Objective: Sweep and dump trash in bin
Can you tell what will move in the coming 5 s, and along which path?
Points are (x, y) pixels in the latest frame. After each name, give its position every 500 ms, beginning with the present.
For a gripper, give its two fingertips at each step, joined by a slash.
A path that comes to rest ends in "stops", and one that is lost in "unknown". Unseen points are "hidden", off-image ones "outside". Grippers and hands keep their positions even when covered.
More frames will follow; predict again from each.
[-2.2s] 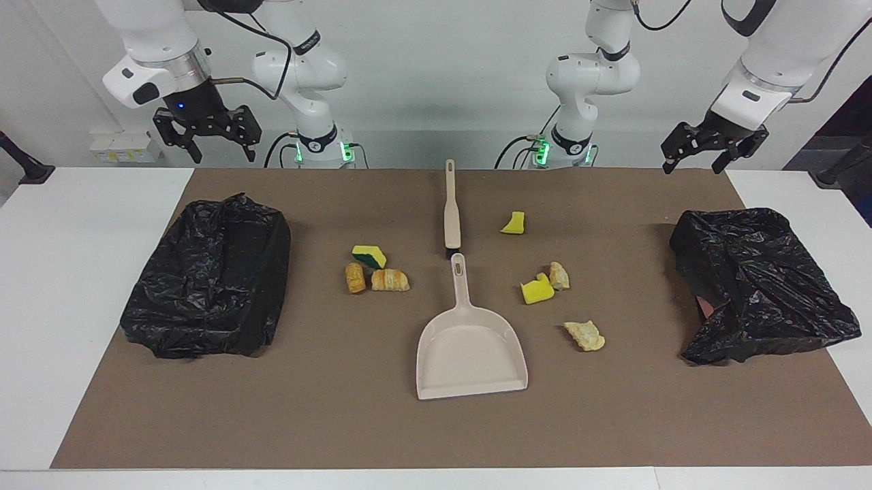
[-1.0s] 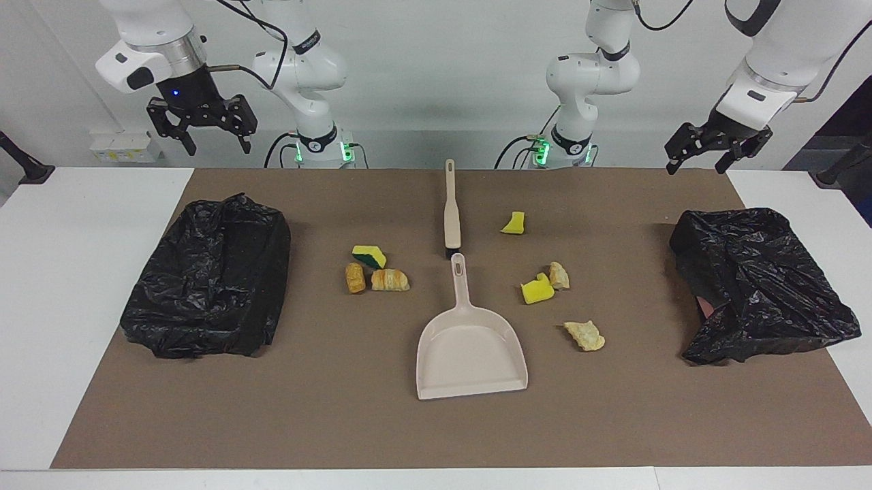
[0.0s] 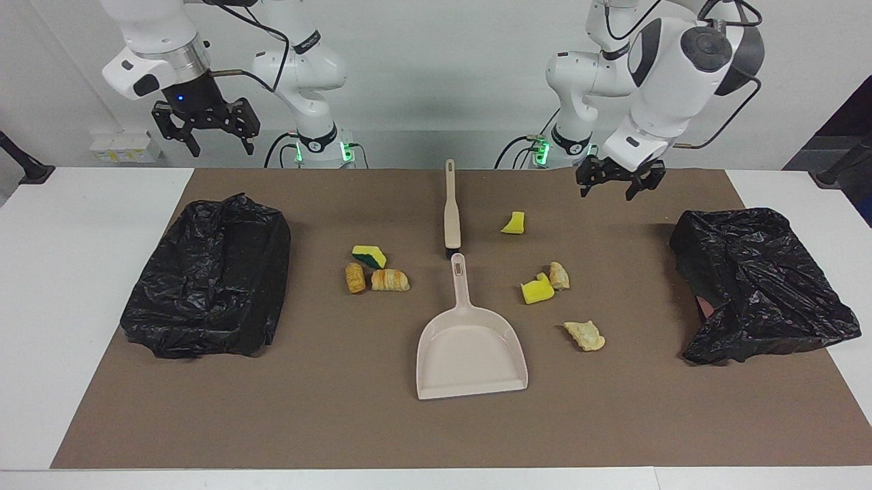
beige hand brush: (451, 212) (451, 212) (451, 212) (451, 212) (452, 212) (463, 211) (489, 214) (517, 229) (546, 254) (562, 258) (594, 260)
small yellow sponge piece: (514, 223) (514, 223) (514, 223) (514, 223) (514, 223) (514, 223) (514, 223) (529, 234) (557, 256) (553, 265) (544, 267)
yellow sponge chunk: (537, 289) (537, 289) (537, 289) (537, 289) (537, 289) (537, 289) (537, 289) (537, 289) (549, 300) (555, 307) (555, 308)
robot's left gripper: (585, 194)/(626, 197) (505, 197)/(543, 199) (447, 194)/(481, 198) (438, 190)/(469, 196) (445, 194)/(457, 196) (460, 189)/(469, 190) (496, 188)/(504, 191) (529, 203)/(537, 208) (554, 233)/(562, 238) (566, 235)/(575, 240) (594, 228)/(604, 231)
robot's right gripper: (199, 154)/(249, 152) (204, 158)/(253, 156) (207, 157)/(255, 155) (210, 155)/(257, 153) (211, 155)/(258, 153) (210, 154)/(257, 152) (222, 162)/(271, 158) (304, 221)/(350, 217) (394, 261)/(435, 257) (439, 283)/(478, 279) (447, 288)/(469, 286)

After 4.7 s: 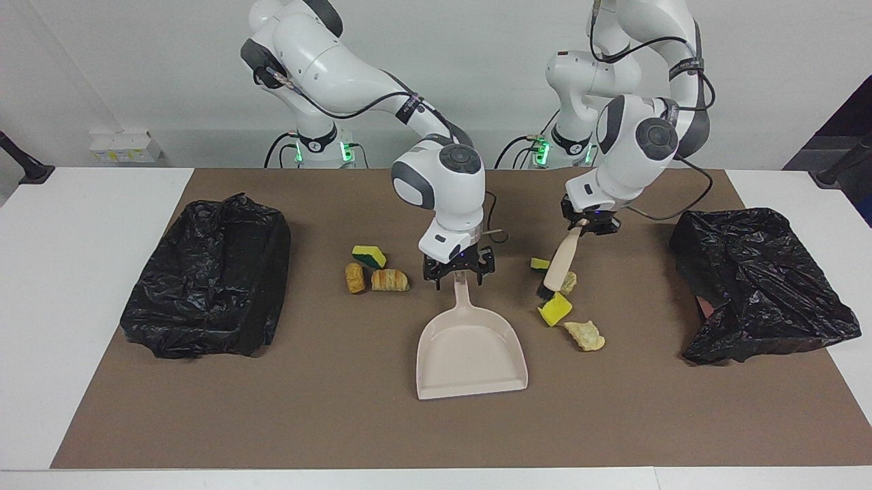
beige dustpan: (470, 344) (469, 344) (471, 320) (473, 291) (478, 273) (481, 271) stops
beige hand brush: (564, 255) (613, 263) (619, 292) (615, 303) (604, 298) (584, 288) (542, 270) (514, 255) (547, 266) (584, 294) (563, 299)
small yellow sponge piece: (544, 265) (544, 268) (544, 268) (544, 268) (544, 268) (540, 266) (502, 250) (473, 260) stops
yellow sponge chunk: (555, 308) (555, 308) (555, 308) (555, 308) (555, 308) (547, 306) (505, 292) (480, 286) stops
small bread piece: (563, 283) (561, 283) (561, 283) (561, 283) (561, 283) (556, 281) (522, 265) (487, 256) stops
pale bread piece: (585, 335) (585, 335) (585, 335) (582, 334) (573, 331) (557, 332) (548, 333) (548, 333) (548, 333) (547, 333) (538, 329)
robot's left gripper: (572, 229)/(581, 233) (606, 232)/(616, 235) (616, 263)/(626, 265) (610, 277)/(620, 279) (598, 269)/(608, 272) (582, 259)/(592, 262) (545, 241)/(555, 244) (508, 223)/(517, 226) (539, 230)/(550, 232) (585, 270)/(596, 272) (556, 268)/(565, 271)
robot's right gripper: (440, 288)/(477, 284) (450, 288)/(463, 287) (428, 281)/(440, 276) (415, 262)/(421, 252) (425, 251)/(429, 241) (429, 252)/(432, 242) (429, 252)/(432, 242) (429, 251)/(432, 241) (431, 248)/(435, 239) (436, 236)/(443, 228) (436, 237)/(442, 228)

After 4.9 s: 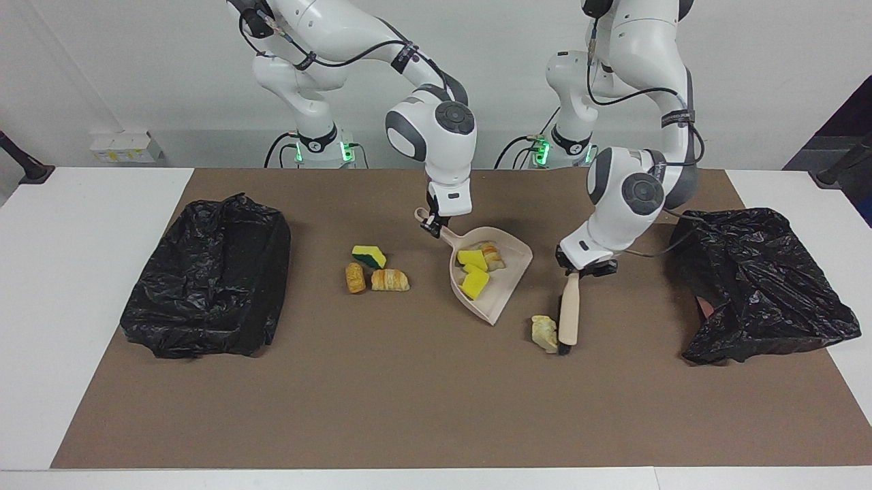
beige dustpan: (485, 268) (485, 268) (485, 268) (470, 268) (409, 261) (271, 244) (203, 228) (190, 224) (184, 215) (211, 190) (317, 218)
beige hand brush: (570, 304) (537, 282) (541, 277) (580, 289) (589, 289) (545, 276) (505, 247) (496, 230) (490, 217) stops
small yellow sponge piece: (473, 259) (473, 258) (472, 257) (457, 256) (400, 247) (267, 228) (201, 214) (218, 227) (233, 239) (227, 243) (226, 242)
yellow sponge chunk: (476, 282) (472, 280) (470, 279) (453, 277) (393, 270) (260, 251) (193, 238) (209, 249) (224, 260) stops
small bread piece: (490, 255) (490, 255) (490, 255) (477, 255) (426, 247) (298, 233) (234, 221) (244, 232) (255, 242) stops
pale bread piece: (545, 333) (506, 309) (483, 295) (467, 295) (408, 290) (282, 265) (216, 250) (230, 260) (245, 270) stops
robot's left gripper: (568, 274)/(578, 276) (516, 241)/(525, 244) (540, 249)/(549, 252) (580, 262)/(590, 263) (576, 262)/(586, 262) (534, 251)/(544, 250) (491, 222)/(500, 221) (482, 200)/(491, 199) (479, 207)/(503, 203) (515, 247)/(549, 246) (573, 280)/(610, 279)
robot's right gripper: (436, 237)/(442, 228) (436, 237)/(442, 228) (436, 237)/(442, 229) (428, 235)/(435, 227) (351, 215)/(361, 208) (210, 205)/(221, 195) (128, 187)/(139, 177) (123, 195)/(131, 183) (119, 184)/(125, 172) (147, 136)/(156, 125) (274, 158)/(287, 152)

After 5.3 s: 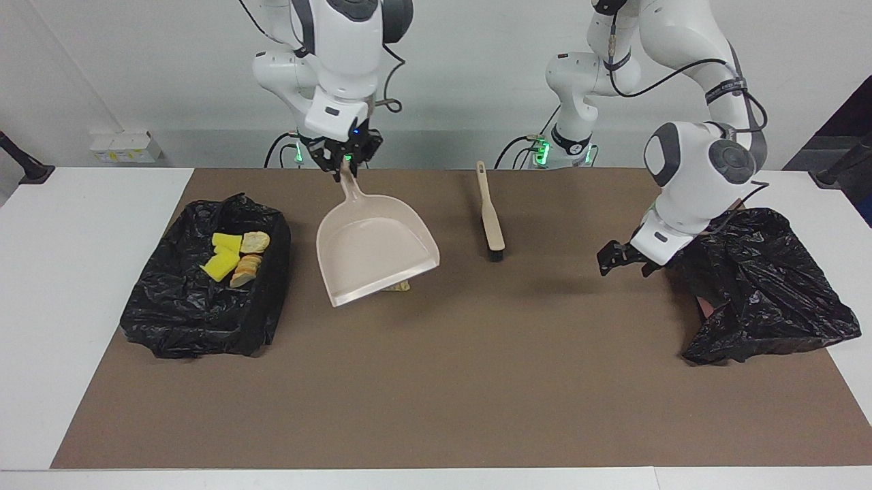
beige dustpan: (373, 242) (452, 303) (481, 327) (493, 332) stops
beige hand brush: (489, 215) (489, 215) (489, 215) (489, 215) (489, 215) (489, 215) (489, 215) (482, 215) (454, 212) (400, 215) (344, 233)
robot's left gripper: (605, 272)/(644, 273) (660, 241)/(701, 242) (654, 205)/(698, 207) (645, 192)/(690, 195) (645, 191)/(691, 194) (633, 192)/(678, 197) (563, 218)/(606, 227) (496, 249)/(536, 255) (472, 262)/(509, 266) (471, 264)/(505, 267) (484, 270)/(496, 271)
robot's right gripper: (340, 181)/(354, 177) (442, 242)/(456, 242) (478, 273)/(491, 272) (469, 274)/(503, 270) (473, 223)/(509, 216) (469, 202)/(500, 195) (468, 194)/(497, 187) (476, 196)/(484, 194) (445, 191)/(453, 190) (390, 178)/(400, 178) (330, 208)/(341, 208)

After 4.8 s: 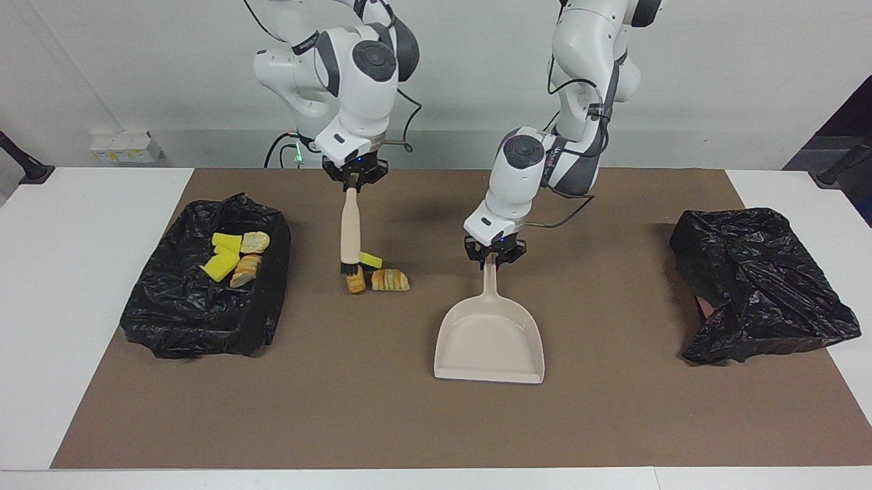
beige dustpan: (489, 333) (499, 342) (515, 334) (530, 300) (510, 280) (485, 267) (470, 263) (470, 266) (485, 280) (528, 287) (591, 286)
beige hand brush: (350, 225) (333, 249) (354, 249) (350, 250) (351, 250) (379, 251) (417, 245) (423, 218) (419, 196) (453, 200) (459, 215)
yellow and green sponge piece: (365, 260) (365, 260) (379, 257) (388, 259) (388, 259) (409, 255) (443, 250) (463, 250) (477, 261) (518, 268) (576, 266)
small brown bread roll: (356, 278) (356, 278) (368, 276) (377, 278) (377, 278) (401, 276) (435, 271) (452, 271) (465, 284) (507, 293) (568, 291)
striped croissant piece: (390, 280) (390, 280) (395, 279) (404, 279) (405, 279) (429, 277) (462, 274) (478, 276) (495, 289) (539, 299) (602, 298)
robot's left gripper: (481, 268)/(494, 269) (493, 274)/(506, 275) (534, 262)/(547, 266) (584, 247)/(594, 256) (580, 244)/(586, 255) (542, 238)/(546, 248) (531, 236)/(534, 246) (528, 243)/(532, 252) (550, 257)/(555, 267) (597, 263)/(602, 274) (664, 260)/(672, 272)
robot's right gripper: (345, 191)/(356, 191) (330, 217)/(341, 217) (352, 217)/(361, 217) (353, 218)/(363, 219) (346, 219)/(356, 219) (368, 223)/(378, 223) (422, 218)/(431, 216) (415, 188)/(424, 187) (411, 169)/(421, 168) (446, 175)/(455, 174) (450, 192)/(459, 191)

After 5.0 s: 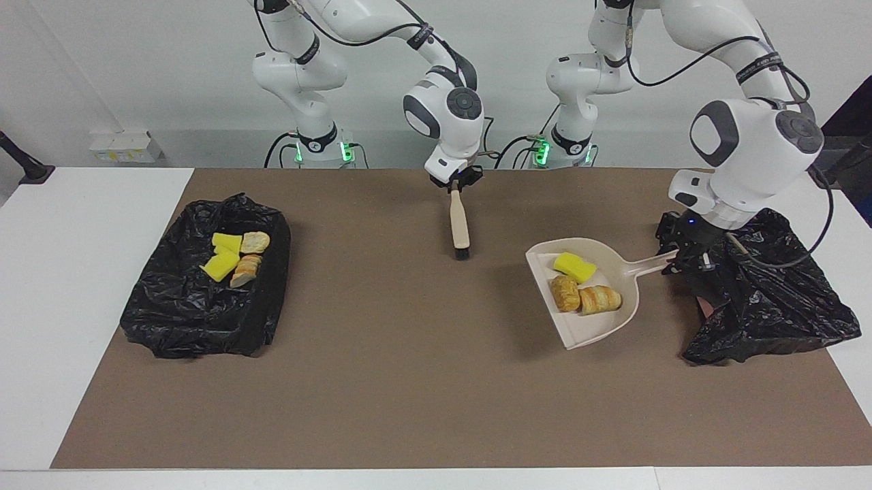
beige dustpan: (589, 287) (652, 262) (717, 245) (776, 242) (807, 247) (822, 240) (825, 226) (777, 244) (713, 271) (648, 283) (568, 287)
yellow and green sponge piece: (574, 267) (638, 242) (701, 226) (756, 226) (778, 236) (774, 237) (772, 244) hidden (771, 246) stops
small brown bread roll: (565, 293) (629, 265) (694, 249) (748, 250) (759, 261) (722, 265) (722, 265) hidden hidden (722, 265) (722, 265)
striped croissant piece: (599, 299) (663, 274) (730, 257) (786, 254) (798, 264) (771, 275) (774, 278) hidden (775, 279) stops
robot's left gripper: (661, 260)/(669, 272) (725, 241)/(732, 253) (787, 223)/(795, 234) (865, 209)/outside outside outside outside (854, 181)/(869, 190) (743, 198)/(760, 203) (650, 204)/(665, 207) (560, 208)/(574, 210)
robot's right gripper: (450, 192)/(459, 191) (445, 194)/(465, 192) (420, 203)/(456, 204) (331, 206)/(373, 208) (233, 188)/(278, 189) (198, 163)/(246, 163) stops

